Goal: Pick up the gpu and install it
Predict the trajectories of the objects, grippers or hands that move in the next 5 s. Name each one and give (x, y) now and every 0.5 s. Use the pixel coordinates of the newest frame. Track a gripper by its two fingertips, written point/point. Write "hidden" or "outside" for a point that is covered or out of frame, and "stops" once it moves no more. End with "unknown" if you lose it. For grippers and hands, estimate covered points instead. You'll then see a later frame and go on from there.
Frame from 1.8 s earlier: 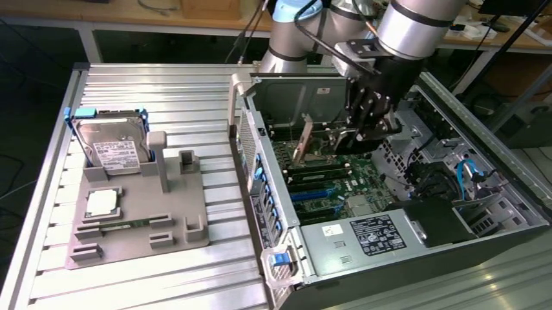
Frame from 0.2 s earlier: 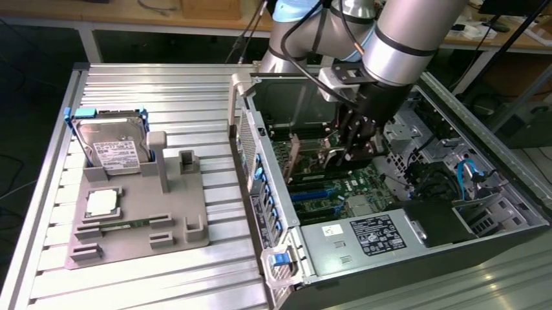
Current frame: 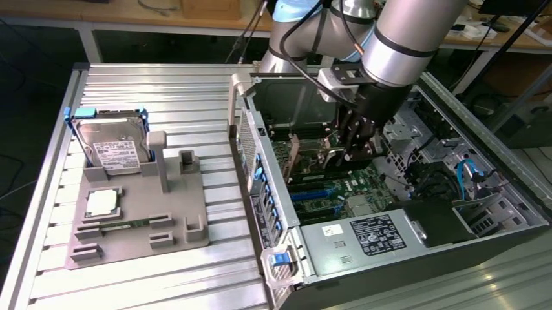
graphics card with metal bracket: (329, 160) (328, 161) (326, 163) (323, 166) (321, 169) (320, 173) (318, 175) (316, 178) stops
gripper: (339, 155)/(342, 163) (338, 155)/(342, 163) (335, 157)/(339, 164) (332, 160)/(335, 167) (331, 162)/(334, 170) (329, 166)/(332, 174) (327, 169)/(330, 177) (323, 173)/(326, 180) stops

